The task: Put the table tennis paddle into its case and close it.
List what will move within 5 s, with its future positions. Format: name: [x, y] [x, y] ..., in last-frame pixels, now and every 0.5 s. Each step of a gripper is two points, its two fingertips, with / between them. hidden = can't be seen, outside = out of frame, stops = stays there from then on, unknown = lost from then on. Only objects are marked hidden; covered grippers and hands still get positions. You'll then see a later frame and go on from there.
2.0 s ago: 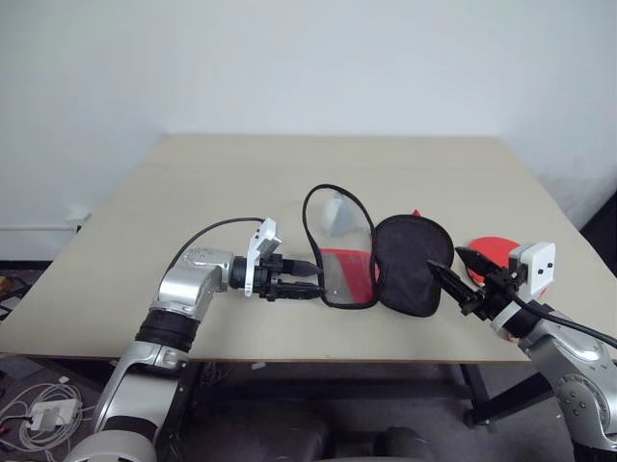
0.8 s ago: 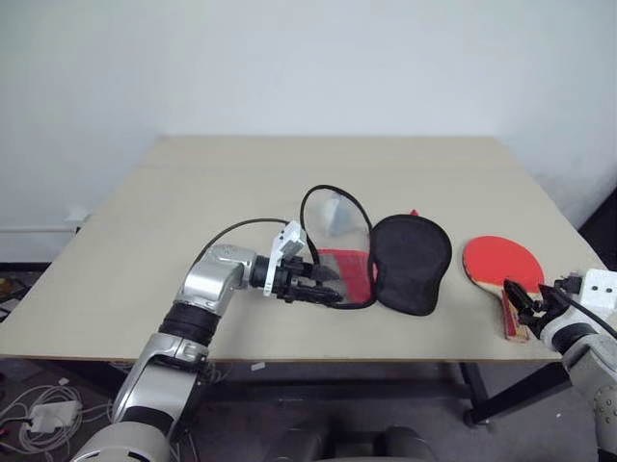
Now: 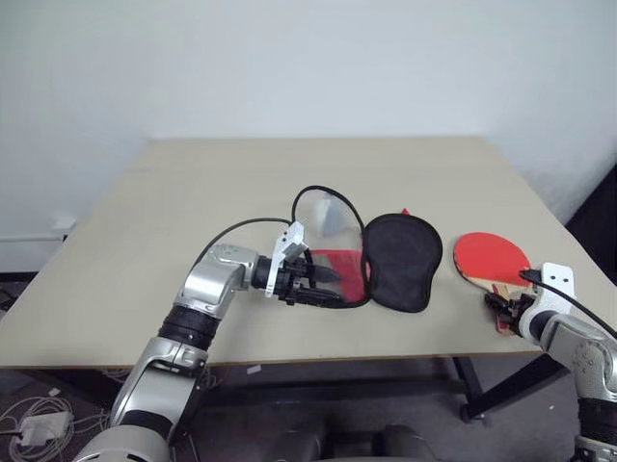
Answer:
red table tennis paddle: [495, 270] [496, 267] [453, 193] [402, 226] [392, 229] [390, 234] [388, 237] [384, 237] [373, 240] [381, 245] [384, 247]
red and black paddle case: [367, 254] [367, 254] [360, 252] [358, 252] [350, 252] stops
blue plush zipper charm: [328, 216] [328, 216] [321, 214] [319, 213] [311, 213] stops
left gripper: [341, 277]/[345, 299] [337, 277]/[341, 299] [338, 276]/[342, 298] [344, 282]/[346, 302] [346, 281]/[349, 302] [348, 284]/[352, 305] [345, 285]/[349, 306] [340, 285]/[343, 306] [332, 285]/[335, 307] [336, 284]/[339, 305] [337, 276]/[340, 296]
right gripper: [485, 295]/[513, 297] [493, 294]/[509, 294] [438, 216]/[453, 216] [392, 241]/[407, 242] [381, 246]/[397, 246] [380, 251]/[395, 251] [377, 254]/[392, 254] [374, 255]/[389, 255] [368, 258]/[384, 258] [373, 259]/[391, 259] [367, 249]/[398, 247]

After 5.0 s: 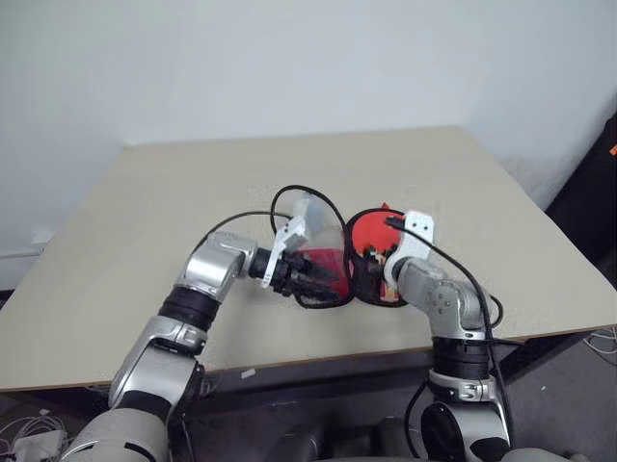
red table tennis paddle: [384, 247] [384, 247] [387, 247] [389, 247] [390, 248] [392, 249] [394, 250] [398, 251] [400, 253] [400, 263] [402, 290]
red and black paddle case: [347, 252] [346, 252] [349, 252] [353, 251] [383, 255] [392, 257] [394, 258] [398, 259] [400, 260] [400, 270] [403, 298]
blue plush zipper charm: [308, 213] [308, 213] [310, 214] [314, 214] [316, 214] [319, 214] [321, 214] [324, 215] [326, 216] [330, 221] [341, 236]
left gripper: [337, 276]/[340, 296] [298, 206]/[309, 220] [253, 219]/[262, 226] [307, 252]/[313, 259] [364, 261]/[371, 269] [364, 261]/[373, 270] [366, 274]/[374, 279] [384, 275]/[390, 281] [382, 285]/[389, 291] [379, 301]/[386, 307] [381, 332]/[386, 339]
right gripper: [367, 249]/[398, 247] [416, 212]/[453, 220] [414, 231]/[448, 237] [418, 216]/[452, 226] [469, 225]/[499, 239] [420, 231]/[456, 229] [415, 240]/[454, 237] [420, 242]/[457, 237] [429, 244]/[461, 242] [434, 247]/[462, 248] [431, 254]/[452, 259]

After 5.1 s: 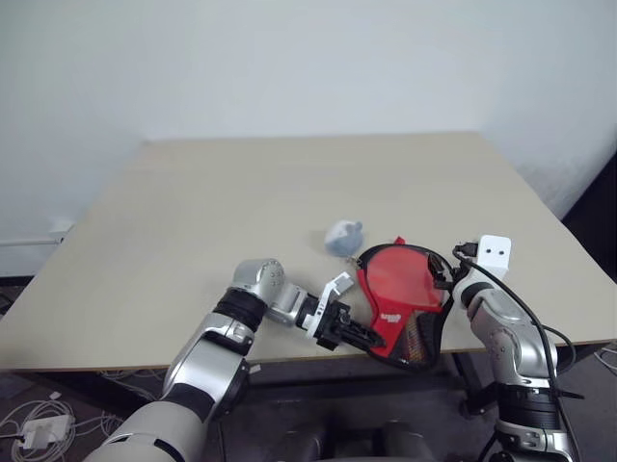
red table tennis paddle: [403, 295] [403, 302] [397, 307] stops
red and black paddle case: [404, 303] [404, 313] [397, 317] stops
blue plush zipper charm: [343, 239] [346, 243] [343, 243] [355, 238] [353, 241] [355, 242] [363, 240] [369, 234] [379, 227] [390, 227] [399, 232]
left gripper: [381, 338]/[386, 346] [386, 344]/[391, 351] [347, 302]/[352, 307] [362, 229]/[368, 233] [355, 226]/[369, 235] [356, 241]/[367, 247] [364, 244]/[373, 250] [366, 236]/[375, 243] [374, 228]/[382, 235] [385, 227]/[390, 236] [395, 233]/[397, 244]
right gripper: [431, 255]/[450, 261] [433, 255]/[451, 262] [397, 253]/[430, 251] [379, 276]/[412, 269] [386, 277]/[415, 271] [389, 280]/[416, 274] [391, 281]/[416, 275] [391, 282]/[416, 275] [391, 283]/[415, 275] [393, 286]/[417, 277] [397, 287]/[420, 278]

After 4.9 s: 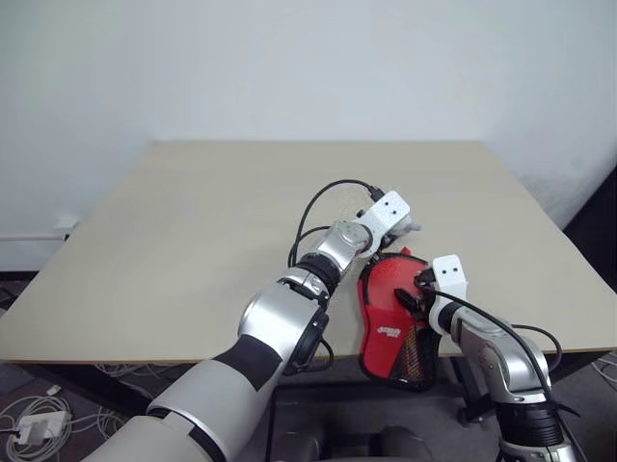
red table tennis paddle: [401, 310] [403, 310] [405, 310] [405, 310] [404, 310] [402, 311] [399, 311] [397, 311] [398, 311] [405, 311] [419, 314]
red and black paddle case: [401, 320] [403, 320] [405, 320] [405, 320] [403, 320] [401, 320] [397, 320] [395, 320] [396, 320] [404, 320] [416, 324]
blue plush zipper charm: [398, 227] [394, 237] [386, 231] [388, 233] [387, 233] [384, 235] [380, 236] [376, 237] [391, 233] [434, 236] [481, 261]
left gripper: [393, 226]/[396, 237] [394, 235]/[400, 247] [390, 232]/[407, 247] [398, 264]/[413, 288] [408, 282]/[420, 312] [407, 287]/[417, 319] [401, 288]/[412, 319] [399, 288]/[411, 319] [399, 287]/[411, 318] [400, 288]/[413, 318] [405, 292]/[418, 322]
right gripper: [394, 289]/[418, 279] [407, 283]/[431, 273] [420, 271]/[445, 262] [429, 245]/[455, 242] [426, 219]/[451, 218] [392, 221]/[411, 217] [375, 228]/[393, 225] [368, 238]/[385, 233] [386, 235]/[396, 231] [425, 240]/[433, 236] [475, 266]/[484, 262]

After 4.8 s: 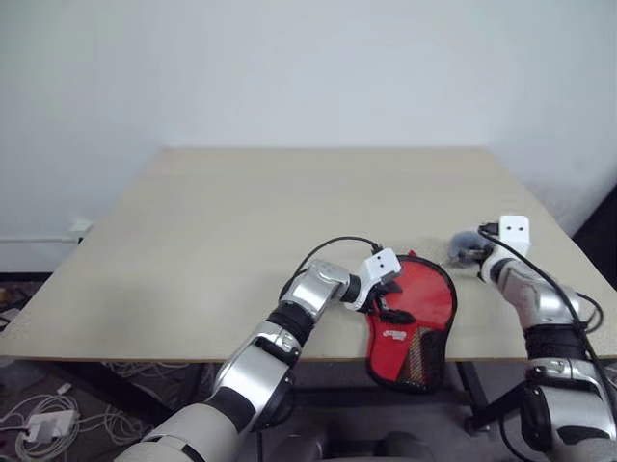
red table tennis paddle: [414, 312] [426, 317] [426, 317] [426, 318] [426, 318] [426, 318] [427, 319] [428, 322] stops
red and black paddle case: [412, 321] [423, 327] [423, 328] [423, 328] [423, 328] [423, 328] [425, 329] [426, 332] stops
blue plush zipper charm: [468, 248] [501, 281] [503, 288] [504, 295] [499, 298] [501, 306] [500, 326] [500, 354] [494, 405] [486, 446] [469, 445]
left gripper: [403, 290]/[415, 320] [409, 295]/[421, 325] [408, 295]/[421, 325] [408, 295]/[420, 325] [409, 295]/[421, 325] [409, 295]/[421, 325] [409, 297]/[422, 326] stops
right gripper: [459, 253]/[468, 249] [500, 285]/[509, 281] [505, 283]/[526, 276] [510, 282]/[544, 270] [490, 289]/[502, 286] [493, 302]/[500, 300] [492, 324]/[498, 322] [490, 354]/[498, 352] [485, 411]/[493, 407] [481, 460]/[489, 455] [465, 460]/[472, 456]

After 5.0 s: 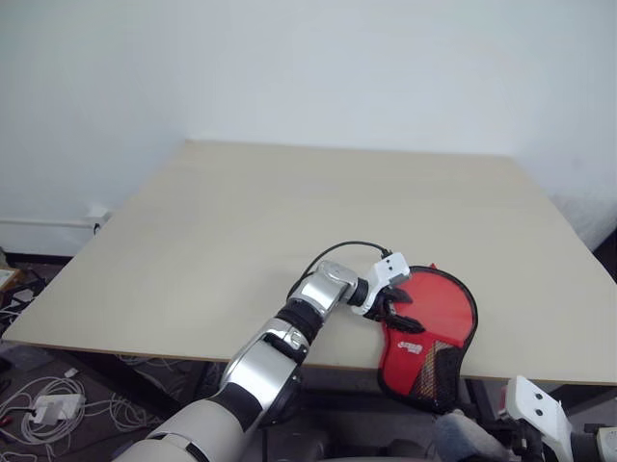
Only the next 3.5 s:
red table tennis paddle: [429, 325] [428, 325] [426, 324] [423, 321] [416, 311] [419, 282] [421, 266] [410, 269]
red and black paddle case: [427, 336] [426, 336] [425, 334] [423, 331] [416, 321] [418, 291] [420, 273] [408, 275]
blue plush zipper charm: [469, 445] [437, 452] [417, 439] [412, 417] [420, 408] [412, 384] [422, 380] [421, 376]
left gripper: [413, 300]/[425, 329] [411, 300]/[424, 328] [387, 294]/[396, 318] [365, 301]/[372, 322] [362, 311]/[369, 334] [363, 318]/[371, 339] stops
right gripper: [465, 460]/[472, 456] [476, 351]/[501, 338] [463, 293]/[489, 288] [451, 285]/[468, 288] [450, 274]/[460, 278] [454, 245]/[461, 251] [453, 234]/[460, 240] [440, 243]/[446, 248]

